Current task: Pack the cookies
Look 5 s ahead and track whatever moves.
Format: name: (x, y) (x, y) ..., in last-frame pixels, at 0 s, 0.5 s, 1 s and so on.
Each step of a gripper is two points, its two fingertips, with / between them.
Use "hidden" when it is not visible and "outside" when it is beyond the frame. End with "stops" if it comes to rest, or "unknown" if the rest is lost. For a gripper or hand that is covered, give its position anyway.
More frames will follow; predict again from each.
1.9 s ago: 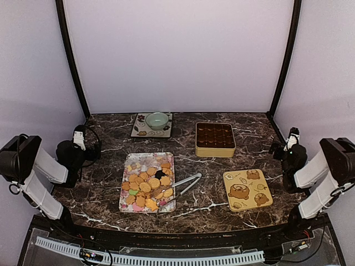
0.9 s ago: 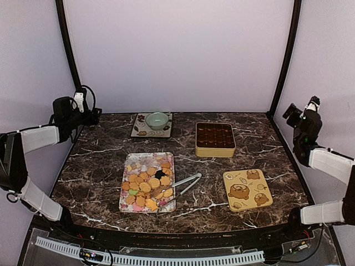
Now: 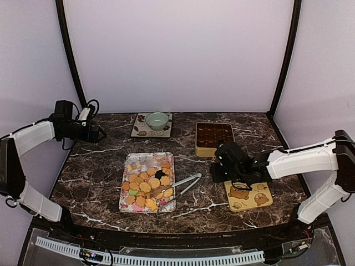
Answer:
yellow bear-print tin lid: (247, 190) (247, 190) (247, 190) (251, 189) (265, 185) (271, 184) stops
yellow cookie tin with brown compartments: (215, 139) (215, 139) (215, 139) (215, 139) (215, 139) (215, 139) (215, 139) (215, 139) (215, 139) (215, 151) (215, 165)
robot's right gripper: (211, 170)/(221, 168) (221, 187)/(231, 187) (212, 180)/(214, 180) (219, 193)/(220, 193) (244, 188)/(245, 188) (235, 141)/(242, 143) (236, 143)/(240, 143) (233, 142)/(238, 143) (234, 146)/(236, 146) (239, 157)/(239, 157) (241, 173)/(241, 173)

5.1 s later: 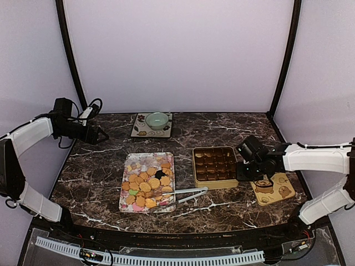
white-handled metal tongs: (179, 196) (179, 196) (179, 196) (179, 196) (180, 198) (180, 193) (160, 177) (155, 173) (155, 167) (158, 142) (160, 115)
robot's left gripper: (97, 134)/(108, 138) (97, 134)/(108, 138) (97, 136)/(108, 140) (97, 136)/(107, 141) (97, 135)/(107, 140) (100, 135)/(107, 141) (115, 149)/(112, 165) (121, 160)/(116, 176) (124, 167)/(122, 174) (124, 170)/(124, 170) (137, 125)/(137, 126)
robot's right gripper: (237, 174)/(244, 175) (205, 152)/(217, 148) (176, 189)/(180, 179) (179, 194)/(181, 185) (182, 196)/(183, 194) (182, 191)/(182, 190) (163, 176)/(164, 175) (160, 175)/(160, 174) (155, 171)/(155, 171) (148, 167)/(157, 153) (192, 102)/(200, 97)

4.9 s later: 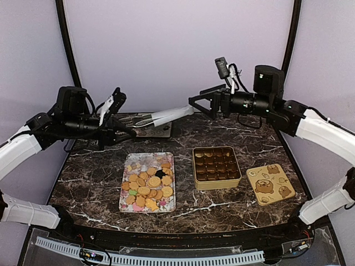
white-handled metal tongs: (159, 118) (163, 104) (166, 90) (166, 91) (167, 94) (167, 95) (167, 96) (184, 115) (210, 144) (204, 143) (203, 139)
robot's left gripper: (135, 134)/(135, 134) (140, 114)/(140, 114) (140, 111)/(140, 111) (139, 114)/(139, 114) (139, 116)/(139, 117) (138, 116)/(138, 117) (138, 116)/(137, 118) (137, 117)/(136, 122) (137, 125)/(137, 130) (132, 130)/(134, 136) (130, 133)/(132, 139)
robot's right gripper: (189, 102)/(199, 95) (184, 101)/(184, 100) (173, 93)/(168, 91) (178, 89)/(171, 89) (172, 92)/(165, 92) (166, 95)/(162, 94) (167, 97)/(165, 97) (176, 96)/(175, 96) (178, 102)/(178, 102) (196, 118)/(206, 120) (207, 122)/(217, 124)

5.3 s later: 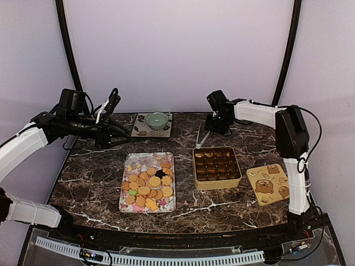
white-handled metal tongs: (202, 136) (202, 135) (192, 133) (164, 141) (162, 153) (158, 152) (153, 153) (153, 150) (153, 151) (152, 156) (151, 159)
robot's left gripper: (129, 133)/(130, 139) (129, 134)/(130, 141) (128, 135)/(129, 143) (128, 135)/(127, 143) (126, 142)/(121, 157) (125, 146)/(121, 159) (125, 156)/(124, 156) (125, 160)/(122, 165) (123, 136)/(116, 157) (125, 150)/(120, 165) (125, 144)/(120, 163)
robot's right gripper: (207, 129)/(216, 131) (205, 135)/(210, 136) (199, 131)/(199, 131) (163, 137)/(163, 136) (160, 149)/(160, 149) (154, 147)/(154, 147) (147, 149)/(147, 149) (153, 137)/(153, 137) (152, 152)/(153, 152) (148, 152)/(148, 152) (146, 157)/(146, 156)

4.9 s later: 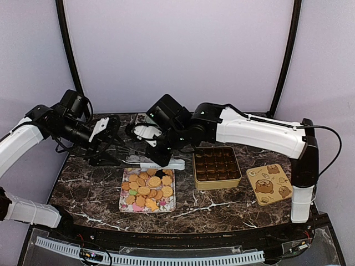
white-handled metal tongs: (151, 159) (149, 158) (149, 157) (150, 156) (157, 149) (164, 132) (167, 115) (167, 108) (167, 108) (166, 109) (167, 112)
robot's left gripper: (125, 145)/(120, 164) (123, 154)/(119, 166) (122, 166)/(121, 167) (122, 169)/(122, 169) (130, 166)/(130, 166) (143, 147)/(143, 147) (147, 134)/(146, 134) (148, 129)/(148, 129) (145, 127)/(145, 127) (144, 131)/(144, 131) (144, 129)/(143, 131)
robot's right gripper: (147, 156)/(147, 155) (142, 153)/(143, 153) (145, 149)/(145, 149) (149, 147)/(149, 147) (144, 144)/(158, 132) (191, 96)/(203, 94) (188, 103)/(192, 105) (172, 103)/(171, 105) (167, 100)/(164, 101) (165, 108)/(163, 108) (166, 109)/(164, 109)

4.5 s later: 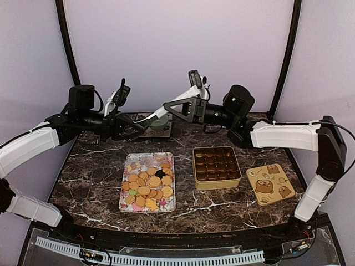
white-handled metal tongs: (166, 109) (167, 112) (167, 116) (163, 134) (158, 157) (156, 164) (156, 165) (160, 168) (164, 161) (168, 154) (164, 160)
robot's left gripper: (144, 131)/(144, 131) (144, 129)/(143, 131) (138, 126)/(138, 133) (118, 127)/(124, 133) (102, 131)/(111, 135) stops
robot's right gripper: (165, 108)/(163, 108) (166, 109)/(164, 109) (168, 109)/(168, 109) (159, 139)/(164, 136) (150, 164)/(157, 158) (148, 167)/(157, 159) (149, 173)/(158, 164) (153, 174)/(161, 167) (157, 164)/(165, 158) (160, 154)/(167, 149) (155, 164)/(162, 158)

